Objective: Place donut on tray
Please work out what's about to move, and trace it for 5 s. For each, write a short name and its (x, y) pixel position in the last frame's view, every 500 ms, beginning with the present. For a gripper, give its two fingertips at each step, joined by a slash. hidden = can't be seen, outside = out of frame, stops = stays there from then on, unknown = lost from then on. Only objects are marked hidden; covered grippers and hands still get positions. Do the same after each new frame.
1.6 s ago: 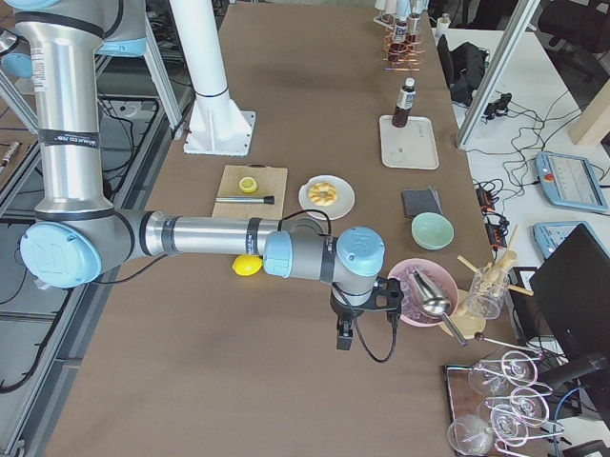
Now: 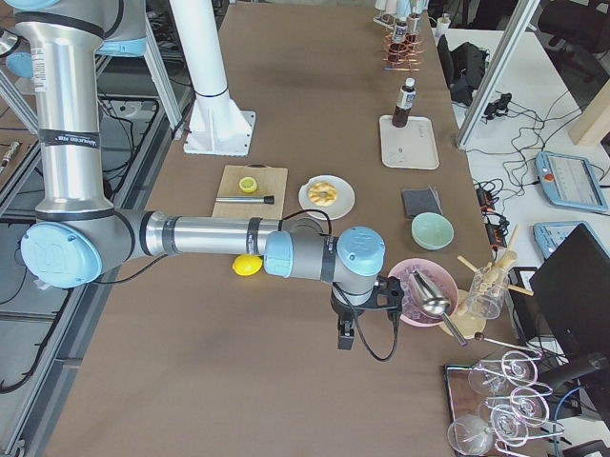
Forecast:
black robot gripper: (345, 348)/(345, 342) (346, 343)/(346, 337) (348, 338)/(348, 332) (345, 337)/(345, 330) (342, 336)/(342, 329) (339, 333)/(339, 327) (343, 293)/(343, 287) (341, 265)/(341, 260) (332, 251)/(332, 246) (323, 238)/(323, 232) (321, 231)/(321, 225)

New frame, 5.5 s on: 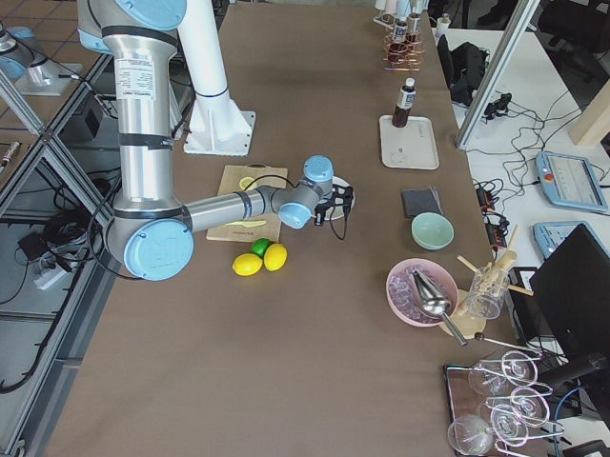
white round plate: (327, 197) (337, 185) (347, 173) (378, 156) (401, 147) (411, 141) (414, 140) (412, 145) stops
black robot gripper: (318, 225)/(319, 218) (327, 211)/(328, 205) (337, 197)/(337, 193) (365, 177)/(365, 172) (387, 164)/(387, 160) (396, 156)/(396, 152) (399, 153)/(399, 148) (398, 155)/(398, 149) (393, 163)/(391, 158) (387, 171)/(385, 166) (382, 179)/(379, 175)

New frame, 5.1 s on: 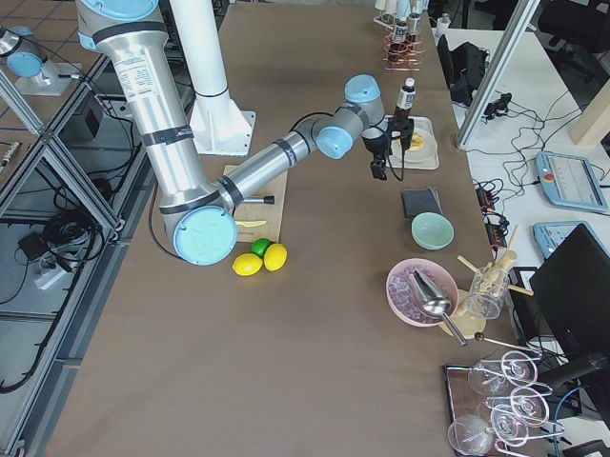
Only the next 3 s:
black robot gripper: (381, 180)/(377, 176) (371, 218)/(370, 214) (360, 256)/(363, 251) (351, 290)/(357, 286) (352, 306)/(356, 301) (353, 317)/(356, 311) (353, 315)/(356, 310)

